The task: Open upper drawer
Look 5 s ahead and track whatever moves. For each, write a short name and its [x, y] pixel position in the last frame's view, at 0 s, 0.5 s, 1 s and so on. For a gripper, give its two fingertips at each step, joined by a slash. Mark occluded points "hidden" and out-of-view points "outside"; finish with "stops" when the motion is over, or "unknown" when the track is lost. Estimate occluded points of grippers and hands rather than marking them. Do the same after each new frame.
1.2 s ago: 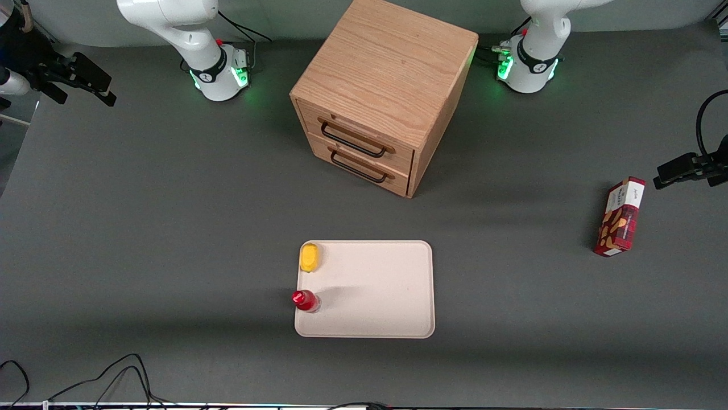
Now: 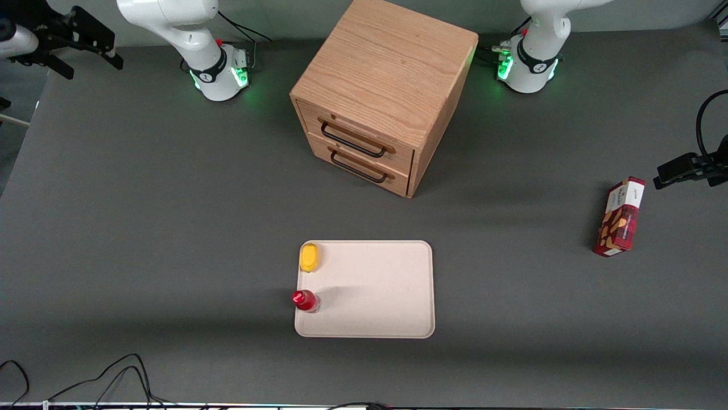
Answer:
wooden upper drawer with black handle: [375, 96] [375, 96] [375, 96] [375, 96] [375, 96] [375, 96] [375, 96] [375, 96] [373, 100] [363, 120] [354, 135]
gripper: [76, 75]/[122, 65] [142, 58]/[182, 27] [246, 77]/[277, 40] [297, 130]/[320, 96] [318, 158]/[335, 124] [328, 168]/[346, 135] [334, 172]/[351, 141] [339, 170]/[355, 139] [335, 177]/[352, 147] [323, 202]/[342, 172] [310, 217]/[329, 187]

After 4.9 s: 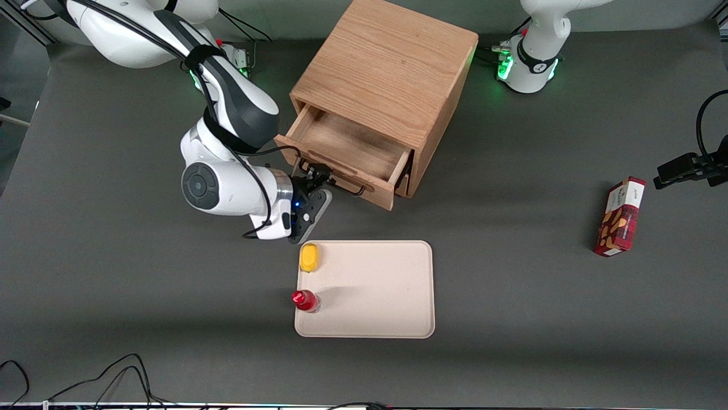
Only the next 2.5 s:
wooden upper drawer with black handle: [357, 130] [348, 147] [341, 161] [335, 173] stops
gripper: [314, 212]/[333, 183] [301, 229]/[320, 200] [286, 246]/[306, 217] [277, 258]/[297, 231] [256, 257]/[280, 224] [145, 196]/[186, 160]

